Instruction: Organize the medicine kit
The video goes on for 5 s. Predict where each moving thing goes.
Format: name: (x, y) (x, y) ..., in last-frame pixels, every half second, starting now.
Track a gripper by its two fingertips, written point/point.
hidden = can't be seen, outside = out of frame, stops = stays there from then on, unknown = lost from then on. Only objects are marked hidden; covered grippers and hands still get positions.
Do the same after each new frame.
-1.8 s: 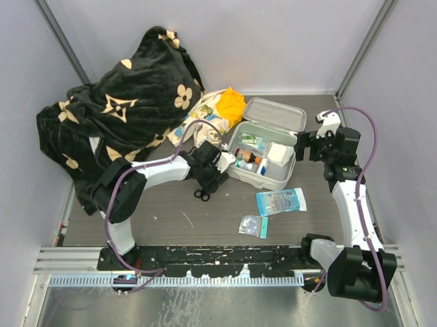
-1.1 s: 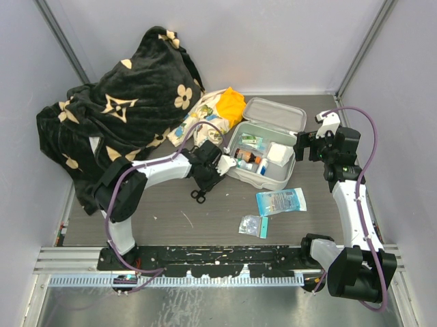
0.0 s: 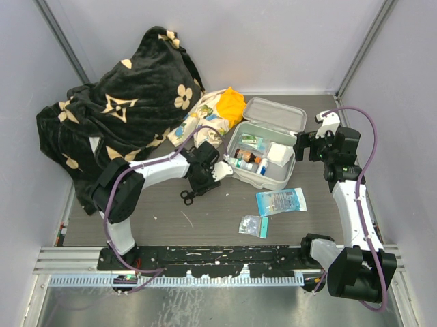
black-handled scissors: (195, 192) (194, 192) (193, 189) (195, 181) (197, 176) (197, 175) (197, 175) (197, 175) (197, 175) hidden (274, 139)
left gripper: (195, 192)/(198, 195) (194, 191)/(197, 194) (190, 190)/(194, 192) (189, 184)/(193, 186) (190, 180)/(193, 183) (190, 179)/(193, 182) (190, 179)/(193, 182) (190, 179)/(193, 182) (191, 176)/(195, 182) (201, 146)/(212, 180) (197, 143)/(210, 179)
right gripper: (298, 135)/(298, 160) (297, 136)/(298, 160) (285, 143)/(291, 162) (259, 147)/(272, 160) (232, 155)/(238, 164) (224, 152)/(227, 165) (219, 153)/(223, 165) (218, 156)/(220, 163) (218, 158)/(219, 161) (236, 152)/(238, 155) (284, 137)/(285, 139)

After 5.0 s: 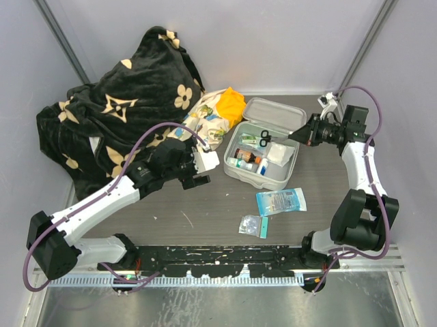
black-handled scissors: (274, 139) (262, 148) (255, 146) (254, 144) (253, 146) (253, 150) stops
left gripper: (197, 143)/(210, 179) (196, 143)/(210, 181) (196, 143)/(210, 181) (196, 143)/(210, 181) (196, 143)/(210, 181) (196, 144)/(210, 182) (196, 143)/(210, 181) (195, 143)/(209, 180) (187, 138)/(206, 173) (170, 126)/(190, 150) (165, 125)/(186, 147)
right gripper: (288, 136)/(289, 138) (275, 146)/(276, 148) (266, 145)/(268, 148) (266, 144)/(267, 146) (265, 145)/(268, 149) (266, 144)/(273, 151) (270, 136)/(278, 143) (277, 154)/(288, 165) (272, 184)/(288, 195) (248, 204)/(267, 218) (241, 214)/(258, 224)

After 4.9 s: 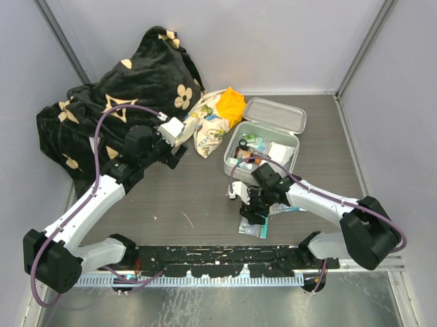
small clear zip bag with teal strip: (253, 226) (252, 222) (250, 216) (255, 185) (269, 171) (273, 170) (274, 170) (273, 172) (274, 172) (274, 172) (270, 181)
right gripper: (241, 213)/(259, 224) (244, 216)/(253, 220) (246, 209)/(251, 212) (253, 178)/(258, 180) (268, 163)/(272, 165) (272, 166)/(276, 168) (275, 166)/(279, 168) (272, 167)/(281, 171) (268, 166)/(280, 173) (264, 165)/(279, 175) (248, 172)/(267, 185)

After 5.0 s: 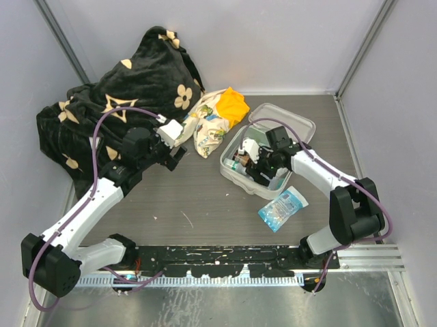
black-handled scissors: hidden hidden hidden (244, 170) (244, 170) (228, 165) (216, 169) (213, 171) stops
small clear zip bag with teal strip: (270, 181) (252, 197) (242, 203) (242, 203) (242, 203) (236, 195) (226, 199) (224, 201) stops
blue and white plastic packet: (283, 208) (285, 211) (286, 215) (286, 215) (286, 215) (286, 215) (286, 215) (287, 215) (289, 213) (285, 201) (275, 180)
grey medicine case with hinged lid: (266, 151) (266, 168) (264, 175) (263, 175) (263, 175) (246, 165) (233, 167) (231, 170) stops
left gripper: (165, 125)/(186, 149) (165, 127)/(185, 150) (177, 139)/(193, 161) (203, 159)/(217, 153) (210, 163)/(218, 160) (193, 166)/(199, 163) (181, 175)/(187, 171) (178, 177)/(184, 173) (177, 178)/(183, 174) (184, 178)/(199, 160) (209, 174)/(226, 168)
right gripper: (248, 172)/(267, 185) (229, 184)/(249, 197) (229, 190)/(248, 202) (258, 173)/(272, 193) (272, 168)/(286, 192) (271, 166)/(286, 189) (276, 178)/(295, 199) (287, 188)/(299, 205) (297, 201)/(301, 206) (299, 190)/(303, 193) (291, 167)/(294, 171)

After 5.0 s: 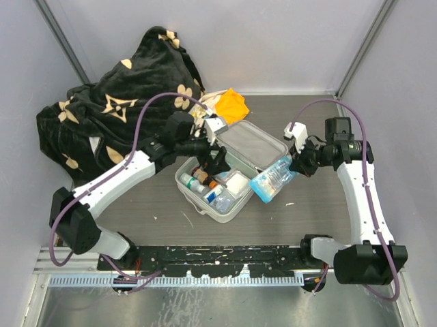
blue and white plastic packet: (274, 178) (251, 164) (242, 160) (241, 161) (240, 161) (248, 154) (258, 155) (265, 154) (267, 154) (272, 151) (285, 133)
left gripper: (211, 174)/(228, 168) (238, 177)/(246, 176) (234, 173)/(238, 171) (232, 175)/(235, 173) (231, 176)/(234, 174) (224, 175)/(229, 165) (211, 149)/(223, 145) (221, 136)/(229, 135) (224, 134)/(233, 135) (229, 134)/(238, 135) (235, 135)/(240, 135)
right gripper: (290, 166)/(293, 169) (267, 154)/(270, 157) (261, 159)/(275, 174) (257, 155)/(254, 172) (253, 159)/(251, 166) (261, 155)/(260, 159) (269, 156)/(268, 159) (275, 155)/(274, 158) (276, 156)/(275, 160) (280, 153)/(279, 156) (290, 136)/(290, 140)

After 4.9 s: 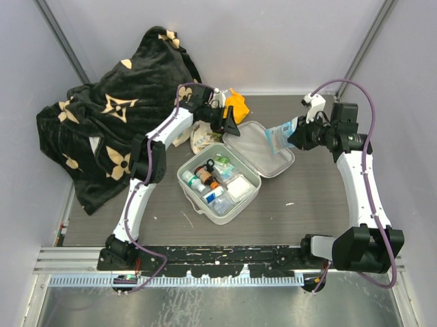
black-handled scissors: (216, 172) (216, 175) (216, 175) (215, 175) (213, 176) (212, 178) (212, 179) stops
small clear zip bag with teal strip: (222, 204) (220, 207) (219, 209) (218, 209) (217, 211) (215, 213) (214, 214) stops
blue and white plastic packet: (284, 135) (295, 123) (296, 124) (296, 124) (293, 126) (291, 129) (289, 128) (288, 124) (285, 128) (272, 137) (269, 140)
left gripper: (235, 135)/(240, 135) (237, 137)/(239, 136) (236, 136)/(238, 135) (234, 134)/(237, 133) (232, 135)/(235, 133) (232, 137)/(234, 135) (231, 139)/(234, 137) stops
right gripper: (289, 138)/(288, 141) (299, 126)/(298, 129) (301, 126)/(300, 129) (302, 125)/(302, 129) (301, 127)/(300, 131) (300, 129)/(300, 133) (299, 129)/(298, 132) (299, 124)/(299, 127) (296, 128)/(296, 131) (284, 136)/(283, 140) (286, 128)/(282, 139)

